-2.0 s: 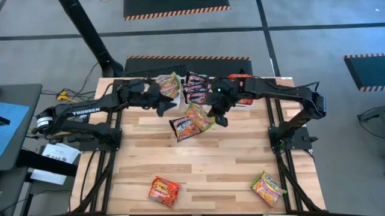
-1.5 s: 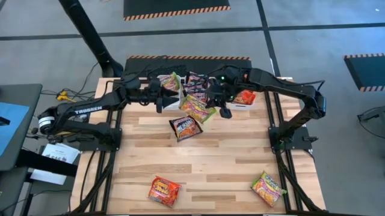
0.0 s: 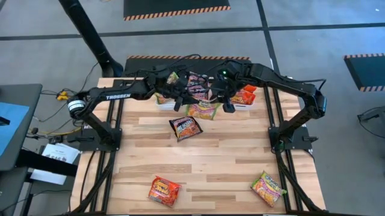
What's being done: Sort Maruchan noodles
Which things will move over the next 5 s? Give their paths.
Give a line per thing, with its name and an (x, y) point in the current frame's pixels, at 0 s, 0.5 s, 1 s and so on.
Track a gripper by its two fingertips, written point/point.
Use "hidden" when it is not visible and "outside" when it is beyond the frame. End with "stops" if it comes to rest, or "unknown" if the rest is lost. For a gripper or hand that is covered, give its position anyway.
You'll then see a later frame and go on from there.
green and pink noodle packet: (202, 109) (179, 97) (171, 94) (169, 93) (170, 92) (170, 93) (171, 95) stops
robot's left gripper: (200, 101)/(200, 101) (179, 88)/(179, 89) (166, 85)/(166, 85) (165, 89)/(165, 90) (167, 86)/(167, 86) (164, 89)/(166, 90) (167, 92)/(170, 94) (167, 82)/(170, 84) (175, 72)/(176, 74) (171, 87)/(170, 90) (167, 102)/(166, 107)
robot's right gripper: (211, 103)/(210, 99) (209, 91)/(208, 84) (209, 89)/(209, 83) (209, 89)/(209, 83) (209, 89)/(209, 83) (209, 89)/(209, 83) (209, 89)/(209, 83) (211, 91)/(211, 85) (213, 98)/(212, 90) (217, 115)/(218, 107) (231, 146)/(235, 138)

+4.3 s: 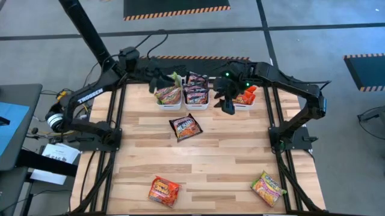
black noodle packet: (186, 128) (186, 128) (186, 128) (186, 128) (186, 128) (186, 128) (184, 128) (181, 128) (180, 133) (187, 122) (193, 101)
robot's left gripper: (175, 79)/(175, 82) (167, 97)/(166, 102) (168, 110)/(166, 115) (170, 115)/(169, 120) (172, 105)/(173, 111) (174, 103)/(174, 108) stops
robot's right gripper: (214, 107)/(214, 98) (227, 134)/(230, 126) (234, 157)/(238, 149) (210, 148)/(210, 138) (192, 126)/(191, 117) (185, 129)/(184, 120) (186, 134)/(185, 126) (186, 135)/(186, 129) (185, 136)/(185, 136) (190, 124)/(190, 124) (195, 99)/(195, 99)

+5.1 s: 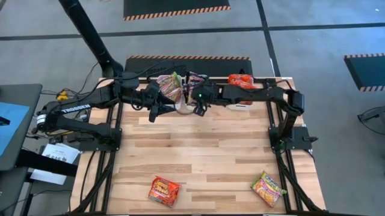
robot's left gripper: (175, 103)/(176, 109) (175, 101)/(176, 107) (175, 100)/(176, 106) (175, 100)/(176, 106) (175, 100)/(176, 106) (175, 100)/(176, 106) (174, 100)/(175, 105) (165, 100)/(166, 105) (158, 102)/(158, 108) stops
robot's right gripper: (196, 96)/(196, 96) (196, 95)/(196, 94) (197, 98)/(198, 96) (195, 94)/(198, 89) (195, 103)/(199, 99) (197, 105)/(200, 102) (196, 105)/(199, 102) (194, 123)/(197, 120) (190, 153)/(192, 149) (181, 166)/(181, 161) (171, 167)/(171, 157)

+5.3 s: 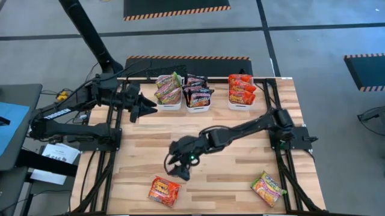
red-orange noodle packet: (164, 191) (164, 191) (164, 191) (164, 191) (164, 190) (165, 187) (180, 164) (212, 123) (239, 96) stops
robot's right gripper: (167, 175)/(168, 164) (165, 186)/(167, 176) (168, 188)/(172, 179) (170, 191)/(174, 182) (171, 187)/(174, 183) (172, 182)/(172, 182) (186, 162)/(186, 162) (218, 126)/(218, 125) (244, 97)/(244, 97) (250, 94)/(250, 94) (246, 90)/(246, 90)

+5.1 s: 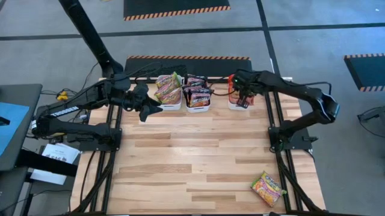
robot's right gripper: (245, 91)/(245, 90) (245, 94)/(247, 91) (248, 102)/(252, 99) (246, 103)/(250, 101) (247, 104)/(251, 102) (251, 103)/(255, 101) (247, 119)/(251, 117) (252, 150)/(256, 147) (266, 180)/(274, 173) (265, 200)/(272, 191) (265, 201)/(272, 193)

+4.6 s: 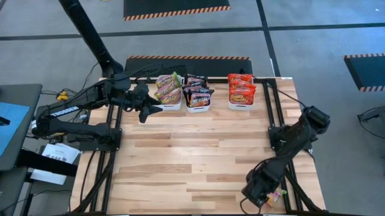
green and pink noodle packet: (268, 188) (269, 190) (272, 193) (273, 194) hidden hidden hidden (188, 89) (186, 85) stops
robot's left gripper: (161, 103)/(163, 109) (161, 103)/(163, 109) (161, 103)/(163, 109) (161, 104)/(163, 109) (161, 107)/(162, 113) (161, 104)/(162, 110) (159, 95)/(163, 99) (161, 88)/(165, 89) (175, 84)/(179, 83) (180, 85)/(184, 85) (180, 84)/(184, 84)
robot's right gripper: (266, 200)/(273, 192) (265, 201)/(272, 193) (266, 199)/(271, 194) (267, 197)/(268, 197) (232, 191)/(232, 190) (200, 154)/(200, 153) (189, 117)/(189, 117) (191, 97)/(191, 96) (197, 91)/(197, 90) (199, 90)/(199, 89) (194, 90)/(194, 90)

